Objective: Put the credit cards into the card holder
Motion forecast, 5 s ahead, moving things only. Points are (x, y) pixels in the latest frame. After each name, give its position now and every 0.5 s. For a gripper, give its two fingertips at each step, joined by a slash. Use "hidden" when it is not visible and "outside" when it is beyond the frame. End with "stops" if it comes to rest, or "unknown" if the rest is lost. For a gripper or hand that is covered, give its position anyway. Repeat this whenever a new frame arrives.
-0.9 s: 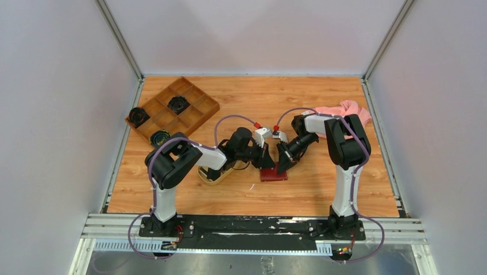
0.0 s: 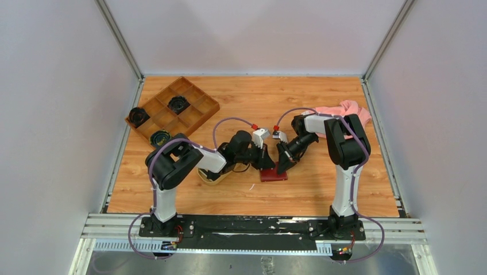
robot's left gripper: (275, 166)/(275, 166) (275, 166)/(275, 166) (275, 167)/(275, 167) (275, 167)/(275, 167) (275, 167)/(275, 167) (275, 168)/(275, 168) (274, 171)/(274, 171) (265, 166)/(270, 168) (230, 141)/(247, 153) (214, 130)/(232, 143) (210, 139)/(226, 152)
robot's right gripper: (278, 174)/(278, 174) (278, 174)/(278, 174) (278, 174)/(278, 174) (278, 174)/(278, 174) (278, 174)/(278, 174) (278, 174)/(278, 174) (278, 174)/(278, 174) (276, 165)/(276, 165) (293, 148)/(299, 133) (324, 123)/(343, 112) (323, 124)/(344, 113)

